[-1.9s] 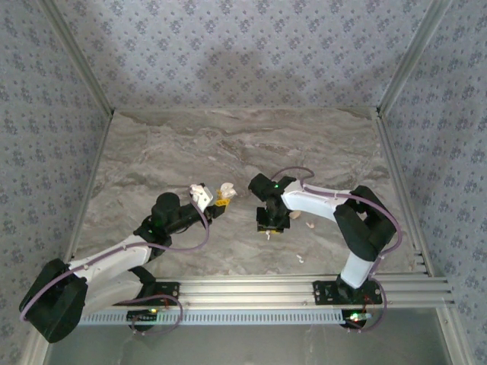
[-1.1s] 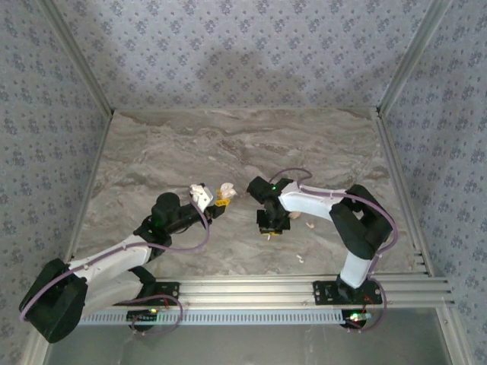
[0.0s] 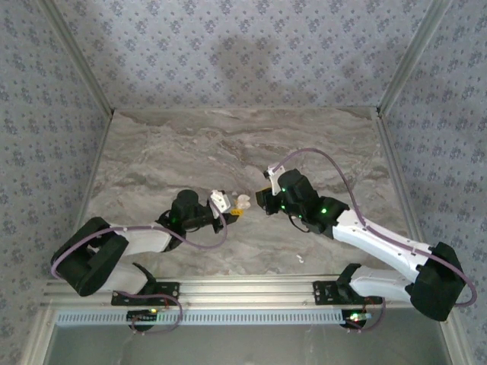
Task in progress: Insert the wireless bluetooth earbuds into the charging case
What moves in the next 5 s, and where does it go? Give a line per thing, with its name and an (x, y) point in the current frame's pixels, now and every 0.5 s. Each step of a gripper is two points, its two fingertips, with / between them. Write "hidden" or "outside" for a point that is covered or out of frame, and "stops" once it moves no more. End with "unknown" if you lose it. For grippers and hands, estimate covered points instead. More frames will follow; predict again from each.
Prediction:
white charging case: (243, 202) (243, 200) (243, 198) (242, 195) (242, 191) (243, 191) (242, 193) (241, 194) (240, 194) stops
robot's left gripper: (241, 206)/(242, 210) (243, 203)/(245, 207) (243, 202)/(245, 206) (243, 200)/(245, 204) (243, 196)/(245, 200) (243, 194)/(245, 198) (242, 195)/(243, 199) (239, 199)/(241, 203) stops
robot's right gripper: (257, 193)/(262, 191) (248, 196)/(252, 193) (245, 196)/(249, 194) (242, 194)/(246, 191) (242, 195)/(247, 191) (244, 192)/(255, 185) (253, 192)/(261, 190) (289, 236)/(298, 240) (293, 264)/(303, 269) (293, 257)/(302, 262) (297, 250)/(306, 255)

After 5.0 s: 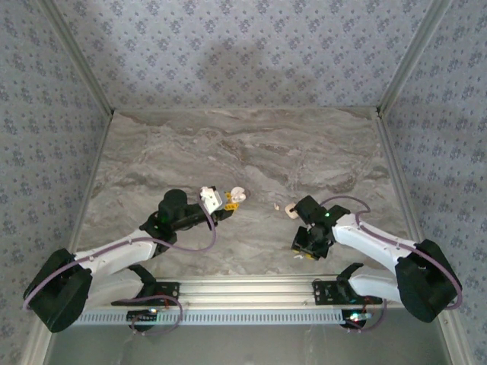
white charging case: (237, 195) (237, 195) (237, 195) (237, 195) (237, 195) (238, 195) (243, 195) (246, 189) (245, 187) stops
white earbud: (240, 198) (239, 198) (239, 198) (239, 198) (239, 198) (240, 198) (245, 198) (248, 192) (247, 190) stops
white earbud: (298, 257) (297, 256) (297, 256) (297, 256) (295, 252) (290, 241) hidden hidden (250, 182) stops
robot's left gripper: (235, 199)/(238, 203) (235, 199)/(237, 203) (235, 199)/(237, 203) (235, 199)/(237, 203) (235, 199)/(237, 204) (236, 199)/(238, 203) (242, 199)/(244, 203) (244, 193)/(247, 197) (244, 190)/(246, 194) stops
robot's right gripper: (297, 250)/(306, 255) (293, 247)/(302, 251) (296, 248)/(305, 251) (296, 254)/(303, 256) (296, 254)/(302, 255) (290, 237)/(295, 238) (276, 196)/(281, 197) (260, 174)/(264, 174) (249, 176)/(253, 175) (249, 180)/(252, 179) (248, 181)/(252, 180)

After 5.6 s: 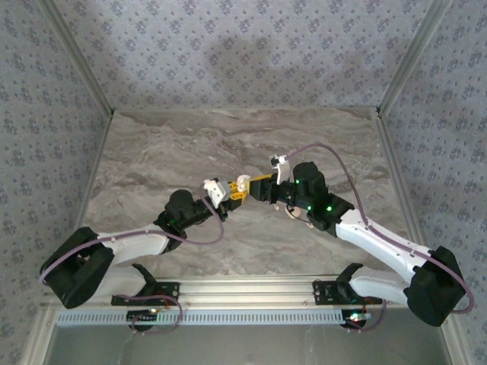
white charging case: (243, 184) (243, 183) (245, 184) (247, 186) (248, 187) (249, 189) (249, 195) (248, 195) (246, 187) (232, 177) (208, 181)
robot's left gripper: (243, 187)/(246, 191) (243, 187)/(245, 191) (247, 188)/(249, 193) (249, 190)/(250, 195) (247, 190)/(249, 195) (248, 193)/(249, 198) (249, 197)/(251, 202) (248, 197)/(250, 201) (245, 187)/(247, 191) (229, 184)/(232, 184) (207, 185)/(210, 183)
robot's right gripper: (247, 183)/(254, 180) (254, 178)/(262, 175) (257, 178)/(266, 174) (247, 181)/(254, 176) (251, 182)/(255, 177) (255, 182)/(261, 177) (244, 187)/(248, 181) (249, 192)/(251, 187) (264, 182)/(270, 179) (275, 183)/(284, 184) (275, 185)/(283, 186)

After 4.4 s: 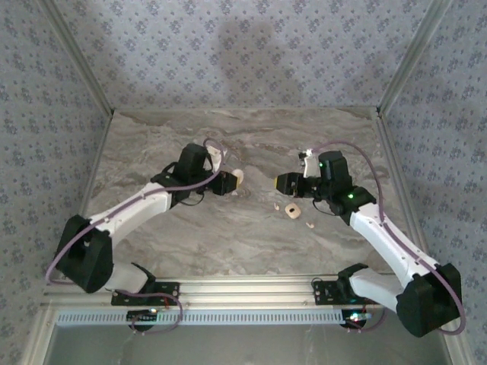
white charging case: (237, 176) (209, 181) (204, 183) stops
robot's left gripper: (234, 181)/(238, 182) (209, 184)/(212, 183) (207, 188)/(210, 186) (202, 186)/(205, 184) (199, 186)/(207, 181) (194, 188)/(203, 183) (186, 181)/(197, 177) (188, 195)/(199, 193) stops
robot's right gripper: (275, 182)/(284, 182) (275, 185)/(283, 186) (275, 185)/(283, 186) (275, 184)/(283, 185) (275, 184)/(283, 185) (276, 186)/(284, 187) (281, 193)/(291, 195) (292, 210)/(308, 211) (286, 208)/(305, 209) (280, 208)/(298, 208) (281, 201)/(300, 203)

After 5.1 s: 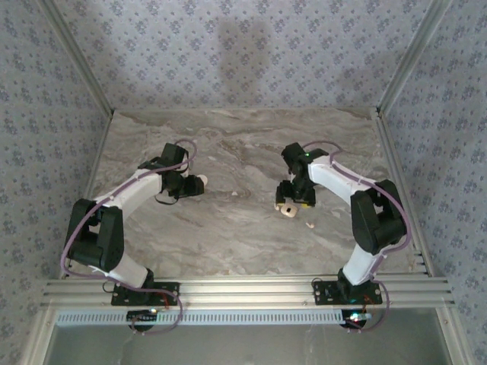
pink charging case: (289, 211) (290, 212) (291, 213) (291, 214) hidden (255, 193) (238, 194) stops
robot's left gripper: (190, 193)/(201, 191) (191, 192)/(201, 190) (191, 192)/(201, 190) (191, 192)/(201, 189) (196, 187)/(206, 184) (213, 181)/(221, 179) (228, 190)/(235, 189) (228, 189)/(235, 189) (224, 184)/(231, 184) (230, 191)/(237, 191) (233, 194)/(239, 193)
robot's right gripper: (282, 204)/(302, 206) (282, 209)/(301, 212) (284, 210)/(299, 212) (286, 213)/(299, 214) (283, 204)/(294, 204) (252, 198)/(261, 190) (237, 202)/(243, 190) (236, 201)/(243, 189) (236, 198)/(243, 186) stops

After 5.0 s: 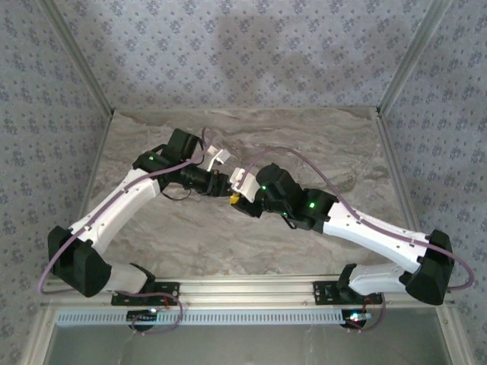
pink charging case: (236, 192) (237, 192) (237, 192) (237, 207) (236, 209) (238, 206) stops
robot's left gripper: (233, 194)/(239, 193) (236, 193)/(238, 194) (232, 193)/(234, 195) (233, 207)/(233, 212) (233, 209)/(233, 213) (234, 206)/(233, 211) (233, 206)/(233, 211) (235, 203)/(234, 217) (238, 206)/(237, 218) (238, 207)/(237, 214) (238, 208)/(238, 214)
robot's right gripper: (233, 198)/(239, 186) (235, 199)/(242, 186) (247, 197)/(256, 176) (249, 203)/(250, 185) (241, 212)/(240, 196) (243, 213)/(242, 198) (239, 212)/(238, 206) (241, 210)/(241, 205) (241, 211)/(240, 205) (241, 213)/(240, 201) (245, 213)/(244, 200)

